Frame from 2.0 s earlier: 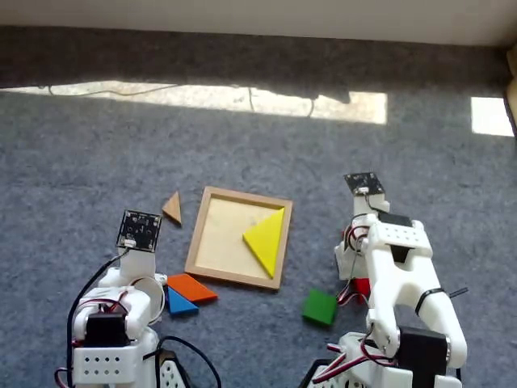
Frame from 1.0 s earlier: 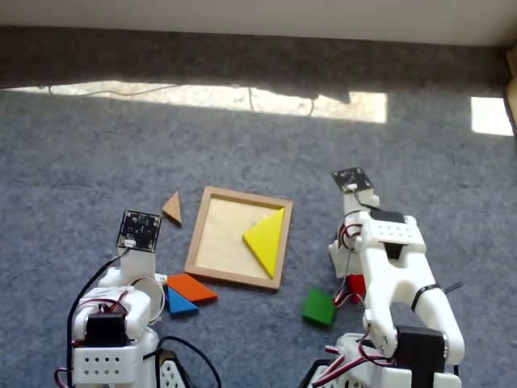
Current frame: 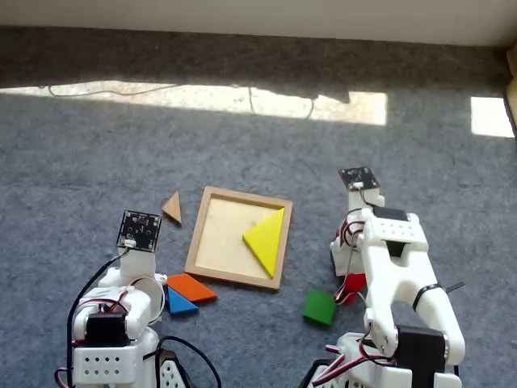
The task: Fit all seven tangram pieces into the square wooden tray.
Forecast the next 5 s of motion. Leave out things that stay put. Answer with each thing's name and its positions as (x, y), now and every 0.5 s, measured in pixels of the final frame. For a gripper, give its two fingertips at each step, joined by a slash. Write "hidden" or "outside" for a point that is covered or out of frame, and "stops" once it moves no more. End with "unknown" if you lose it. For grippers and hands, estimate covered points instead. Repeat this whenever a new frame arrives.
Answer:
large red triangle: (357, 264) (360, 250) (362, 246) (366, 246) (367, 245) (367, 245) (366, 243) (366, 241) (366, 239) stops
right gripper: (347, 263)/(369, 259) (351, 247)/(372, 243) (339, 245)/(365, 239) (353, 240)/(386, 245) (349, 233)/(383, 235) (351, 229)/(384, 234) (351, 241)/(380, 247) (350, 240)/(380, 243) (349, 239)/(379, 240) (348, 238)/(378, 237) (348, 237)/(377, 235)

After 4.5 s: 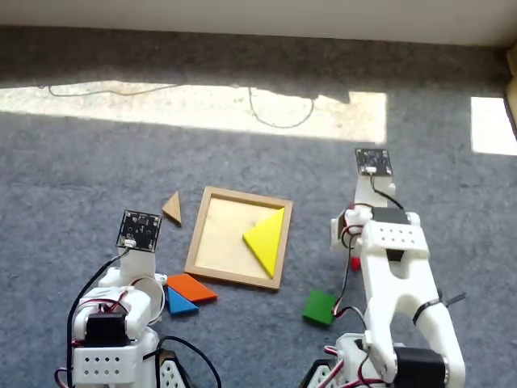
large red triangle: (366, 237) (364, 237) (362, 236) (360, 236) (360, 235) (360, 233) (356, 231) (348, 213) (344, 208) stops
right gripper: (348, 238)/(378, 237) (348, 237)/(377, 235) (349, 236)/(376, 234) (349, 235)/(375, 233) (347, 237)/(373, 235) (346, 239)/(371, 236) (345, 235)/(366, 232) (346, 234)/(362, 231) (346, 219)/(369, 215) (325, 207)/(357, 199) (319, 206)/(353, 198)

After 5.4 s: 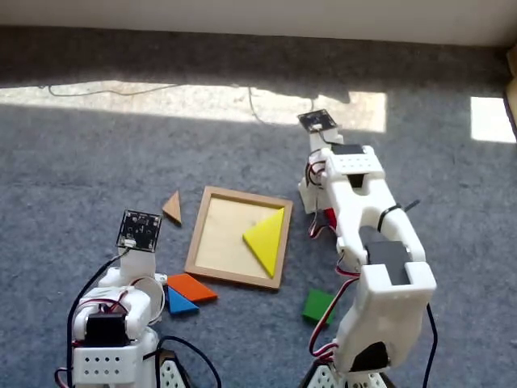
large red triangle: (341, 207) (340, 212) (340, 214) (338, 216) (337, 226) (336, 227) (338, 226) (336, 226) (284, 226) (253, 211) (242, 211)
right gripper: (319, 205)/(352, 197) (321, 207)/(353, 203) (323, 208)/(354, 205) (326, 208)/(354, 205) (327, 209)/(354, 209) (326, 218)/(351, 219) (328, 219)/(349, 217) (326, 220)/(346, 214) (269, 225)/(284, 213) (244, 218)/(252, 201) (239, 219)/(241, 201)

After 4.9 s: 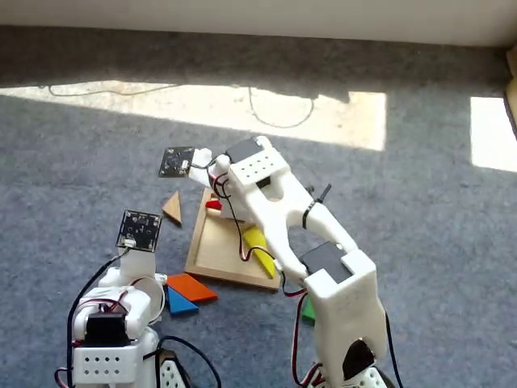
large red triangle: (243, 213) (238, 206) (232, 212) (229, 219) (232, 217) (238, 214) (244, 212) stops
right gripper: (239, 220)/(242, 201) (237, 218)/(240, 199) (237, 219)/(240, 196) (229, 216)/(240, 194) (225, 220)/(239, 205) (236, 222)/(249, 211) (253, 218)/(266, 207) (272, 238)/(286, 227) (297, 282)/(317, 268) (310, 305)/(331, 289) (310, 312)/(331, 295)

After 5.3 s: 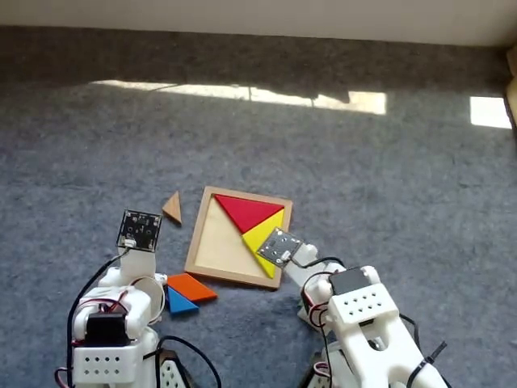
green square: hidden (309, 279) (268, 241) hidden hidden (229, 244) stops
right gripper: (310, 316)/(331, 298) (300, 289)/(322, 271) (258, 250)/(279, 232) (233, 246)/(253, 230) (222, 247)/(242, 232) (220, 251)/(240, 235) (220, 252)/(240, 235) (223, 249)/(244, 233) (233, 240)/(253, 226) (256, 240)/(275, 228) (297, 251)/(313, 244)

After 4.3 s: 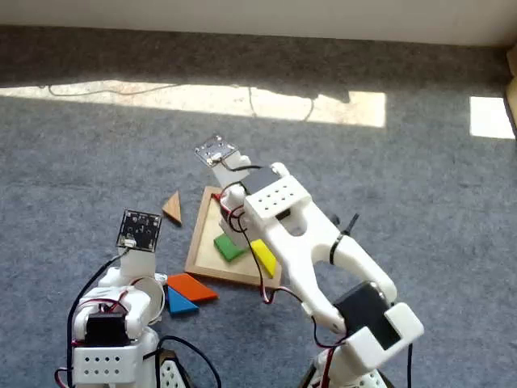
left gripper: (139, 280)/(149, 281) (139, 280)/(149, 281) (139, 280)/(149, 281) (139, 280)/(149, 281) (134, 271)/(144, 274) (129, 263)/(139, 267) (124, 255)/(134, 260) (137, 225)/(146, 229) (151, 209)/(164, 212) (155, 210)/(178, 217) (159, 210)/(180, 217)
right gripper: (239, 235)/(259, 221) (280, 247)/(298, 237) (322, 258)/(336, 253) (363, 270)/(374, 269) (361, 275)/(372, 275) (359, 280)/(370, 280) (358, 285)/(368, 285) stops

